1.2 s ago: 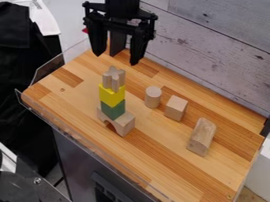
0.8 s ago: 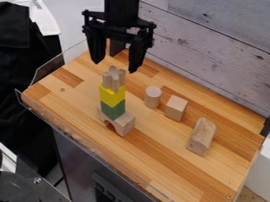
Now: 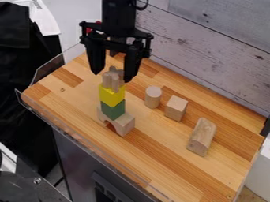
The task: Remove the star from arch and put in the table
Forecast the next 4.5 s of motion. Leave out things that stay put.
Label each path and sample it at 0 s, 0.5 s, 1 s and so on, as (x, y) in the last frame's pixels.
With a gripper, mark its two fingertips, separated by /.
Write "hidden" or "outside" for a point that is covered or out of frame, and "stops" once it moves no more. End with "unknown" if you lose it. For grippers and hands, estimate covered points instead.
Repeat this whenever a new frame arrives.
wooden star block: (113, 79) (113, 69) (124, 45) (132, 43) (131, 62) (128, 77) (127, 84) (130, 87) stops
gripper: (96, 74)/(127, 82) (102, 68)/(121, 73) (113, 43)/(131, 47) (121, 41)/(139, 45) (121, 62)/(137, 66) (119, 76)/(134, 80) (119, 82)/(132, 86) (114, 73)/(137, 78) (105, 43)/(135, 52) (99, 17)/(131, 29)

